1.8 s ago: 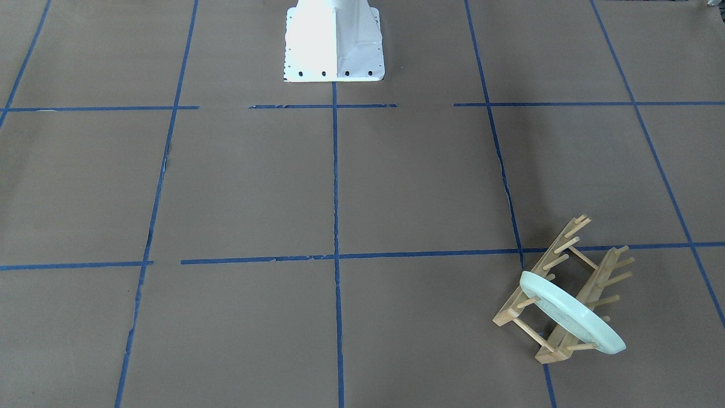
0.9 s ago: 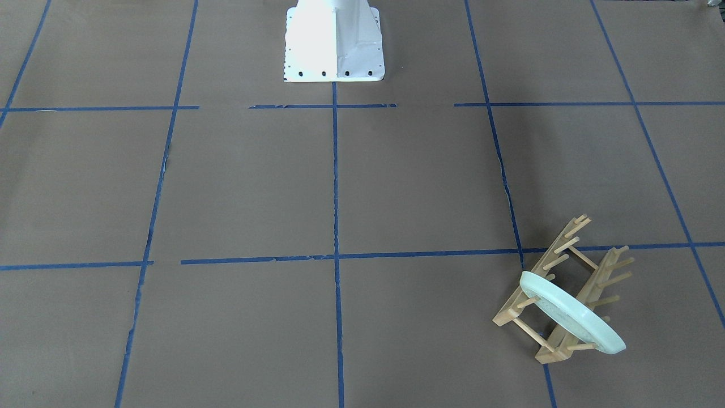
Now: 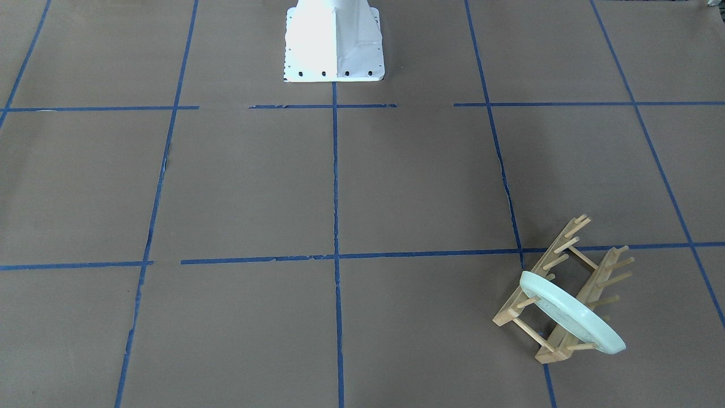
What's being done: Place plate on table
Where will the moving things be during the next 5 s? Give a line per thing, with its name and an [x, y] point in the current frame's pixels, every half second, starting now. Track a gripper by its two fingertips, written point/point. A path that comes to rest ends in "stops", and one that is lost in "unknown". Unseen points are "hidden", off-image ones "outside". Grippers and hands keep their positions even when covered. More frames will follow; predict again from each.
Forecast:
pale green plate: [571, 313] [571, 313] [571, 313] [571, 313] [571, 313] [571, 313] [574, 312] [586, 311] [575, 292] [530, 248] [491, 215]
robot's left gripper: outside [711, 223]/[706, 225] [612, 266]/[625, 281] [580, 280]/[587, 298] [582, 292]/[589, 312] [591, 309]/[598, 325] [592, 315]/[597, 327] [607, 326]/[607, 327] [620, 304]/[620, 305] [522, 244]/[521, 244] [425, 201]/[425, 202]

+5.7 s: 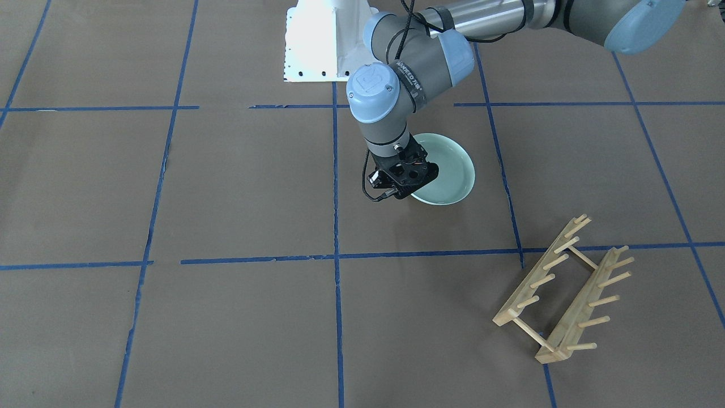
robot's left gripper: [403, 184]/[402, 185] [399, 182]/[393, 186] [432, 179]/[397, 189] [588, 200]/[536, 198] outside/[724, 180] outside outside outside stops

